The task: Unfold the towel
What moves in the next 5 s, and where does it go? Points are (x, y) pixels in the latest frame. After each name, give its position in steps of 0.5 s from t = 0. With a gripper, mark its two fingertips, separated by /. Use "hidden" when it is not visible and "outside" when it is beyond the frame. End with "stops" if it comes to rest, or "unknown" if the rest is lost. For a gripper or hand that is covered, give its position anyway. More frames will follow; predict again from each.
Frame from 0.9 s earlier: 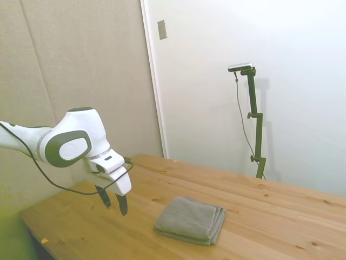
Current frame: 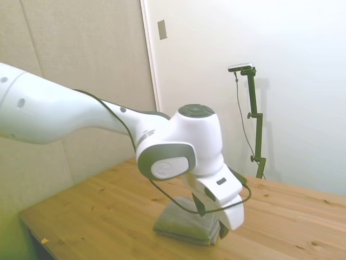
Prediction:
gray towel: (190, 220) (190, 220) (190, 220) (190, 220) (190, 221) (189, 221) (187, 217) (180, 213) (175, 211) (174, 213) (172, 213)
gripper: (222, 235)/(203, 215) (216, 242)/(199, 219) (207, 242)/(191, 220) (210, 242)/(196, 222) (208, 237)/(202, 228) (202, 230)/(202, 229) (177, 185)/(177, 185) (153, 174)/(153, 174) (141, 171)/(141, 171) (133, 173)/(133, 173) (141, 167)/(135, 165)

